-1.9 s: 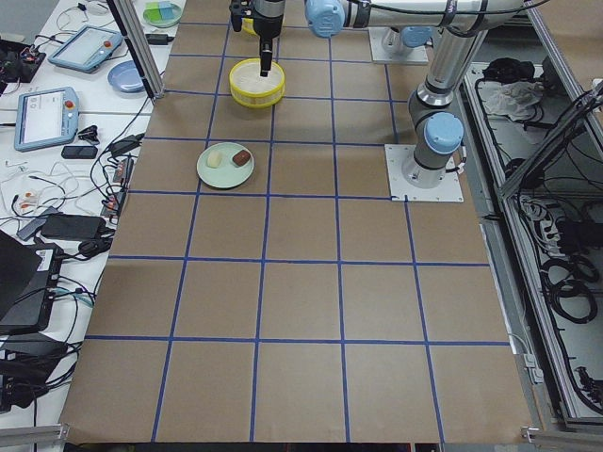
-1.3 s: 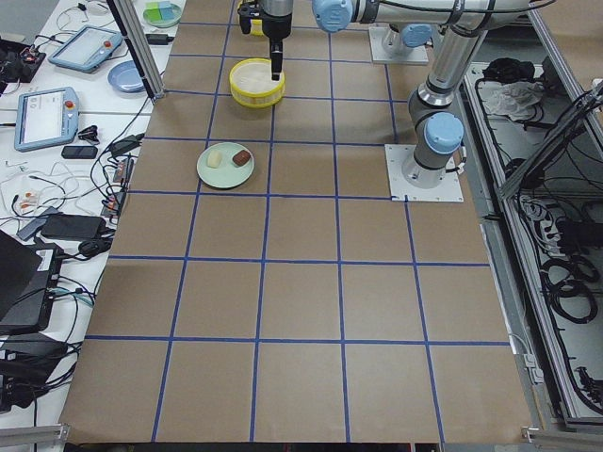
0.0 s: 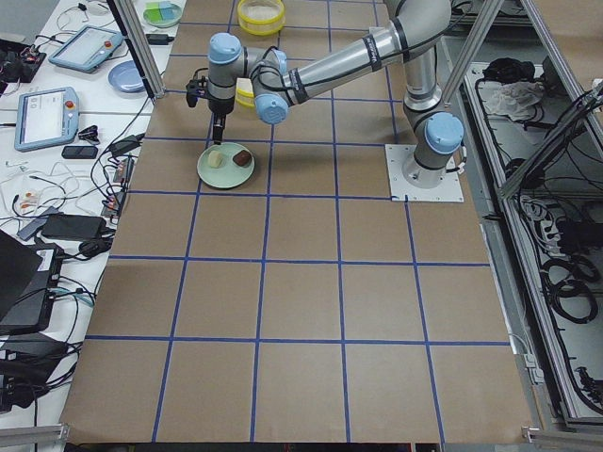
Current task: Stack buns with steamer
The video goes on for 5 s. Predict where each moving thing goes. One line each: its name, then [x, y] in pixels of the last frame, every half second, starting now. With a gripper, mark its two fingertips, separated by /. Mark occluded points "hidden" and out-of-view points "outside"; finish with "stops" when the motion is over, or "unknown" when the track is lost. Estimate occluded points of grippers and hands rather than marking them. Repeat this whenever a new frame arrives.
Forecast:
pale yellow bun: [215, 159] [214, 158] [213, 157] [214, 151] [228, 117] [243, 83] hidden hidden hidden hidden hidden
yellow steamer tier: [261, 15] [261, 15] [261, 15] [261, 15] [261, 15] [261, 15] [259, 11] [257, 5] [254, 21] [251, 40] [249, 59]
left gripper: [216, 145]/[219, 137] [214, 151]/[217, 142] [212, 156]/[215, 148] [212, 156]/[215, 149] [227, 122]/[229, 114] [241, 87]/[244, 80] [243, 88]/[245, 81] [242, 96]/[244, 88] [240, 118]/[244, 110] [237, 143]/[243, 134] [235, 168]/[243, 157]

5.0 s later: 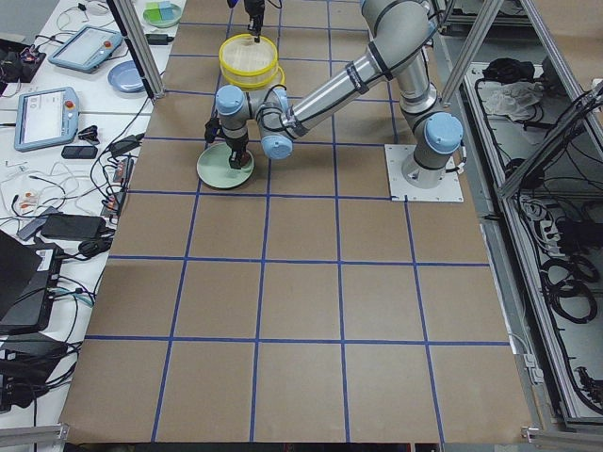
brown bun: [241, 158] [234, 155] [227, 152] [221, 145] [226, 115] [231, 84] [244, 67] [243, 68] stops
left gripper: [235, 168]/[243, 157] [229, 163]/[236, 154] [224, 158]/[229, 150] [220, 149]/[223, 143] [224, 119]/[228, 113] [228, 89]/[232, 82] [240, 70]/[249, 67] [239, 61]/[256, 66] [238, 68]/[252, 71] [242, 83]/[245, 76] [256, 87]/[257, 78]

